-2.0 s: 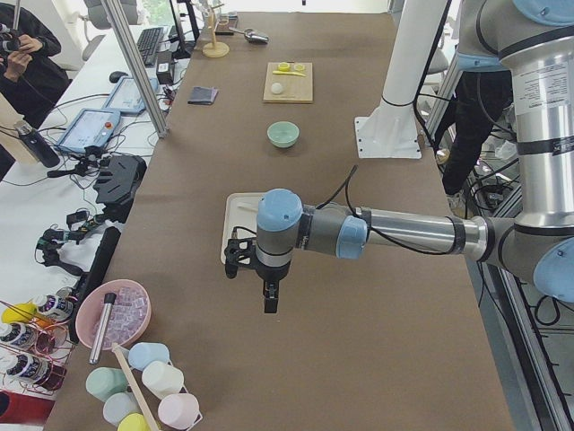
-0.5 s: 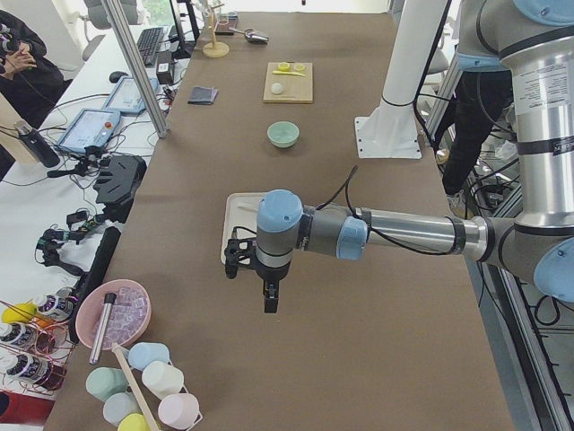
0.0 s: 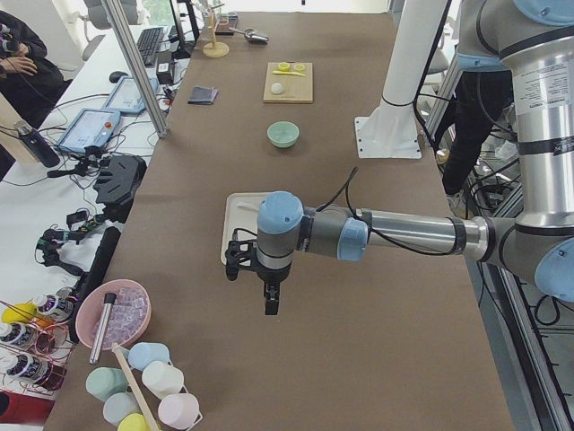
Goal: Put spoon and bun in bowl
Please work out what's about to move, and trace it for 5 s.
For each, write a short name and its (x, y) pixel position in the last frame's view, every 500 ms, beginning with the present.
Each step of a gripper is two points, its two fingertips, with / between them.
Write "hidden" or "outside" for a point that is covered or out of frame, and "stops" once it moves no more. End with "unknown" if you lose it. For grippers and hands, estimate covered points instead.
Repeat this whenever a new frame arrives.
robot's left gripper: (269, 310)/(270, 278) (272, 312)/(272, 280) (271, 312)/(272, 280) (270, 311)/(270, 279) (259, 301)/(261, 270) (233, 257)/(244, 231) (233, 207)/(245, 187) (242, 197)/(252, 180) (248, 208)/(257, 191) (247, 212)/(257, 196) (249, 213)/(257, 200)
robot's right gripper: (304, 4)/outside (304, 4)/outside (304, 4)/outside (304, 3)/outside (301, 2)/outside (296, 0)/outside (292, 4)/outside (288, 9)/(286, 5) (284, 18)/(282, 13) (283, 25)/(281, 20) (283, 28)/(280, 23)

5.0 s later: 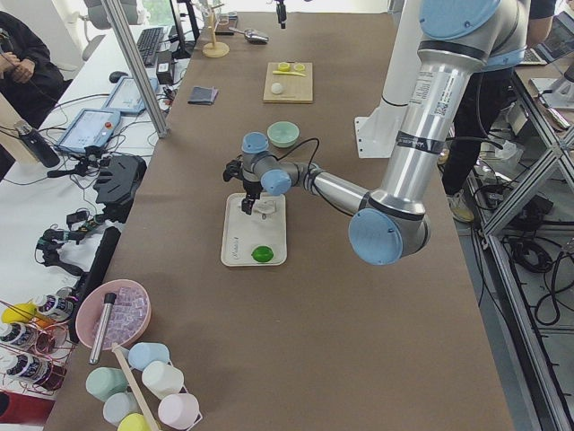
white spoon: (258, 208) (255, 202) (252, 195) (253, 177) (263, 137) (268, 133) (273, 130) (276, 129) (278, 129) stops
robot's left gripper: (250, 213)/(257, 200) (250, 211)/(255, 202) (248, 203)/(250, 200) (243, 165)/(244, 162) (261, 133)/(261, 130) (270, 128)/(270, 124) (271, 127)/(271, 124) (271, 127)/(272, 124) (274, 128)/(275, 124) (274, 128)/(274, 125) (271, 133)/(271, 123)
robot's right gripper: (283, 28)/(280, 23) (282, 30)/(279, 25) (281, 31)/(279, 25) (278, 41)/(278, 34) (281, 61)/(282, 53) (278, 77)/(279, 68) (273, 89)/(274, 79) (275, 91)/(275, 84) (272, 83)/(272, 81) (270, 77)/(271, 75) (271, 75)/(271, 74)

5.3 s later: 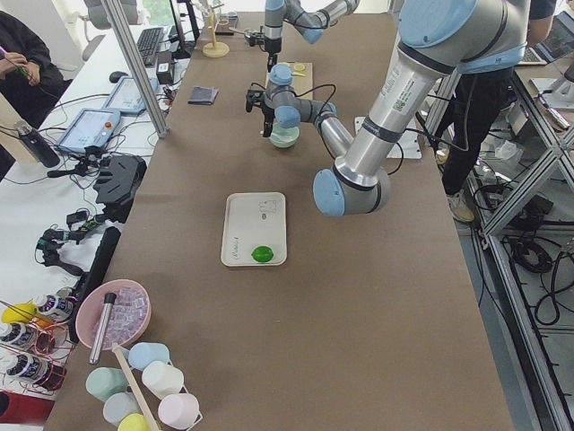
robot's left gripper: (265, 135)/(267, 118) (242, 147)/(248, 132) (218, 174)/(228, 159) (210, 186)/(220, 171) (208, 189)/(220, 174) (209, 190)/(221, 176) (215, 218)/(229, 201) (217, 265)/(227, 239) (246, 295)/(249, 265) (255, 301)/(257, 271) (253, 300)/(255, 269)
robot's right gripper: (271, 79)/(272, 78) (275, 94)/(275, 93) (278, 114)/(279, 113) (280, 124)/(280, 122) (275, 123)/(278, 114) (267, 97)/(269, 87) (258, 51)/(256, 40) (265, 17)/(263, 8) (279, 7)/outside (287, 6)/outside (287, 6)/outside

